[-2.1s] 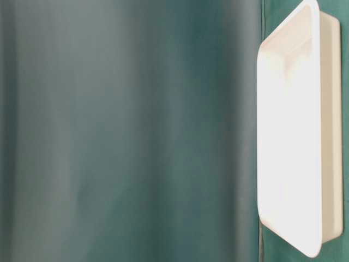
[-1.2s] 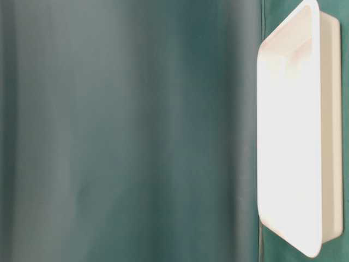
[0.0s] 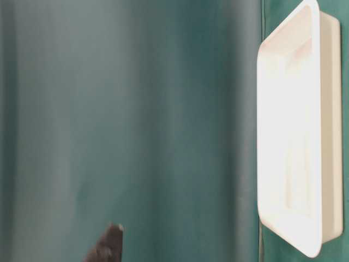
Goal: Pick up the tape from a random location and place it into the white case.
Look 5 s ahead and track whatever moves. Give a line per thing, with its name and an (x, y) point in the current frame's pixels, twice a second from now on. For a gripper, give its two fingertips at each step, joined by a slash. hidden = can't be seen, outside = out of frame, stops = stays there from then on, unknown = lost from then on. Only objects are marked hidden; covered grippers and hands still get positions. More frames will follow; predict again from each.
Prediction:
left gripper: (111, 238)/(118, 225) (102, 157)/(117, 148) (129, 133)/(137, 127) (206, 121)/(201, 115) (221, 126)/(216, 119) (221, 126)/(216, 119) (254, 128)/(249, 121) (299, 130)/(294, 123) outside outside outside

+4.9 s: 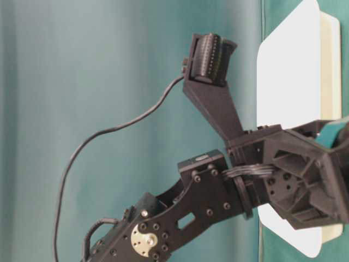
yellow tape roll: hidden hidden hidden (255, 152) (208, 155) (160, 158) (130, 159) (130, 159) (132, 157) (138, 151) (143, 150)
left gripper: outside outside outside (277, 152)/(270, 149) (224, 155)/(219, 151) (169, 159)/(166, 154) (136, 160)/(134, 155) (136, 160)/(134, 155) (138, 156)/(135, 152) (143, 143)/(141, 145) (148, 139)/(146, 144)

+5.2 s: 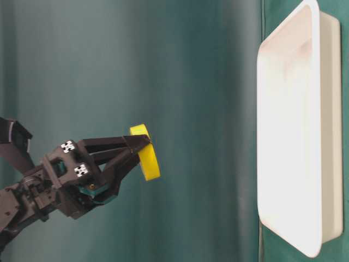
yellow tape roll: (145, 152) (150, 152) (151, 152) (171, 149) (242, 141) (284, 140) (300, 138) stops
left gripper: (150, 140)/(148, 145) (156, 140)/(153, 145) (156, 140)/(153, 145) (177, 136)/(174, 141) (253, 128)/(247, 135) (297, 128)/(288, 134) (317, 122)/(301, 134) (283, 118)/(269, 133) (234, 119)/(223, 134) (182, 122)/(177, 134) (151, 123)/(148, 135)

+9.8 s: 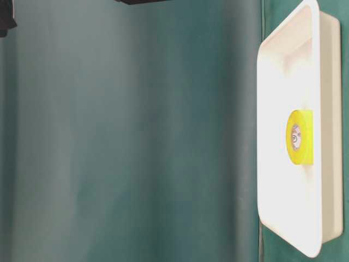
blue tape roll: hidden hidden hidden hidden hidden hidden hidden hidden (318, 4) (249, 2) (189, 1)

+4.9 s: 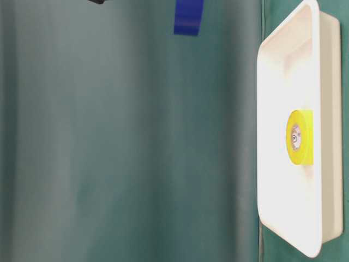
blue tape roll: (189, 1) (189, 1) (189, 1) (188, 6) (192, 10) (195, 19) (196, 56) (195, 67) (195, 67) (195, 67) (241, 73)
right gripper: outside outside outside outside outside (209, 23)/(203, 22) (210, 63)/(204, 59) (208, 75)/(202, 69) (208, 75)/(202, 69) (208, 75)/(202, 69) (257, 80)/(249, 75)

